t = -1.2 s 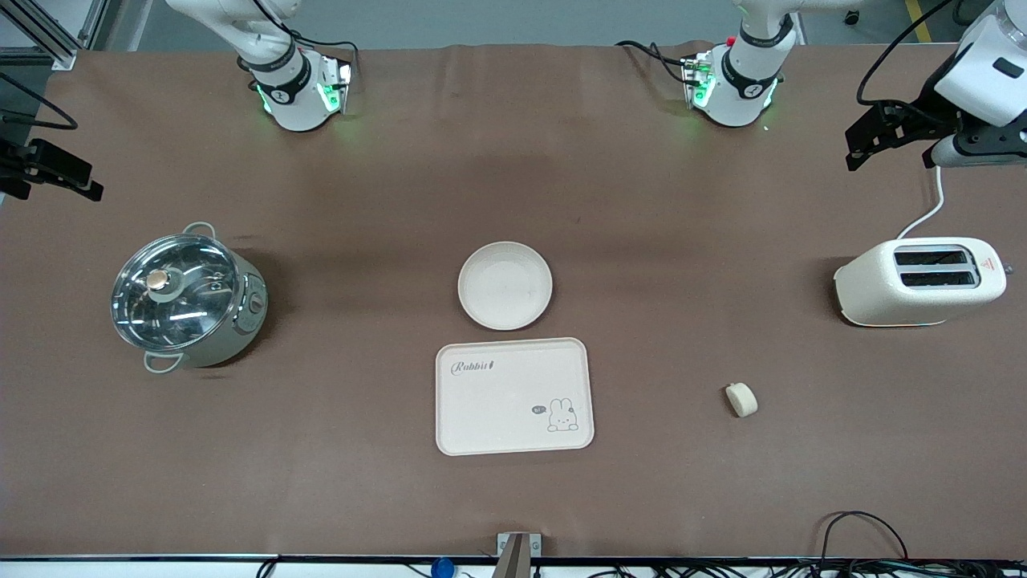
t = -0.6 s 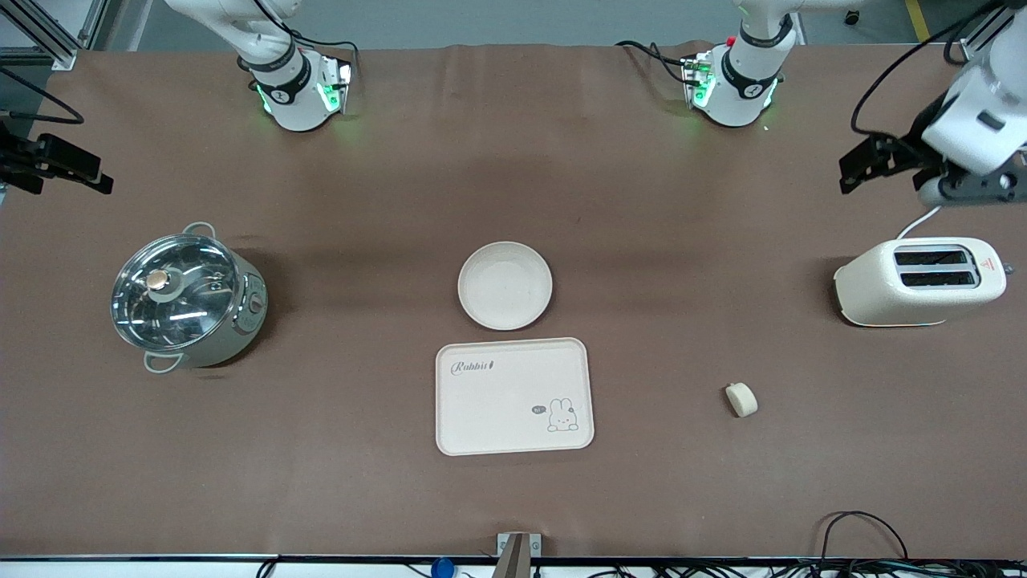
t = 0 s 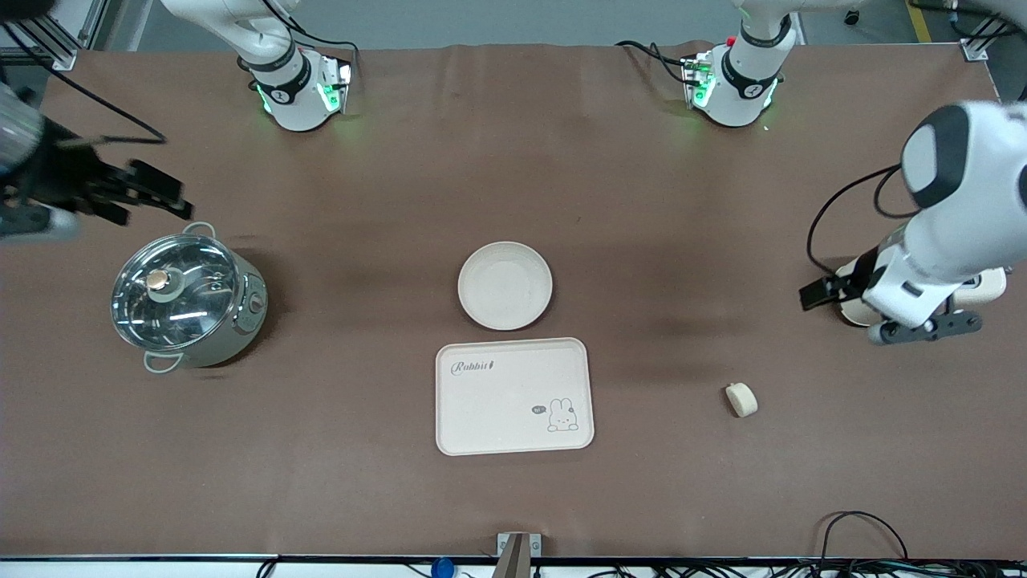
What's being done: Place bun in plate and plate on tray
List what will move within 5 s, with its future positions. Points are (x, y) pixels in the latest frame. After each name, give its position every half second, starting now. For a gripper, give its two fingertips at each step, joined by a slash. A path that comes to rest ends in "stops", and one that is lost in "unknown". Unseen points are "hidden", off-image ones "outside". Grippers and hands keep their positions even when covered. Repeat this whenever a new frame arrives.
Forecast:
small white bun: (741, 400) (741, 400) (741, 400) (719, 391) (661, 368) (603, 345) (540, 311) (519, 298) (524, 298) (536, 302) (545, 326)
round cream plate: (505, 286) (505, 286) (505, 286) (505, 286) (505, 286) (505, 286) (507, 286) (509, 286) (510, 294) (511, 304) (515, 329)
robot's left gripper: (805, 305)/(859, 297) (764, 370)/(807, 357) (741, 394)/(777, 379) (736, 403)/(765, 390) (727, 400)/(735, 396) (617, 357)/(624, 352) (541, 313)/(548, 305) (513, 295)/(526, 280) (520, 314)/(548, 282) (653, 343)/(697, 312) (792, 292)/(853, 271)
robot's right gripper: (131, 220)/(191, 215) (283, 305)/(336, 308) (383, 318)/(432, 322) (439, 292)/(482, 292) (452, 282)/(493, 279) (451, 284)/(490, 282) (462, 288)/(474, 288) (467, 290)/(471, 290) (467, 292)/(470, 291) (464, 296)/(467, 296) (466, 320)/(468, 321)

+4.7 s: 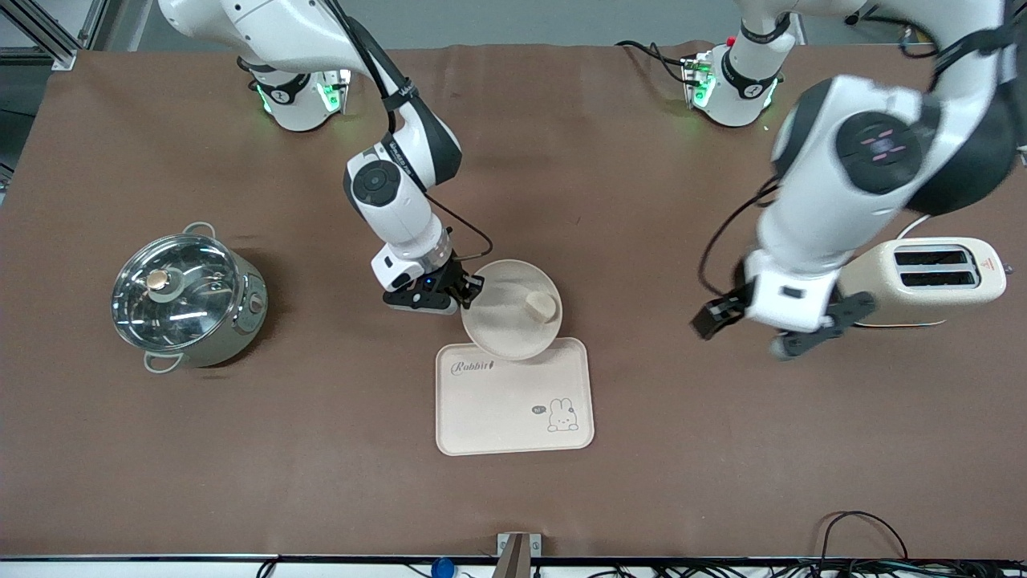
small white bun: (541, 303) (547, 338) (550, 366) (549, 380) (548, 394) stops
round cream plate: (512, 308) (517, 340) (519, 366) (518, 381) (517, 396) stops
robot's left gripper: (707, 332)/(757, 305) (817, 270)/(883, 253) (863, 200)/(931, 197) (851, 186)/(918, 183) stops
robot's right gripper: (465, 306)/(467, 306) (464, 335)/(466, 335) (473, 359)/(475, 359) (474, 382)/(477, 382) (472, 393)/(474, 394) (470, 391)/(472, 391) (469, 390)/(472, 391) (453, 388)/(481, 394) (424, 372)/(466, 382) (320, 326)/(368, 341) (148, 271)/(212, 280)

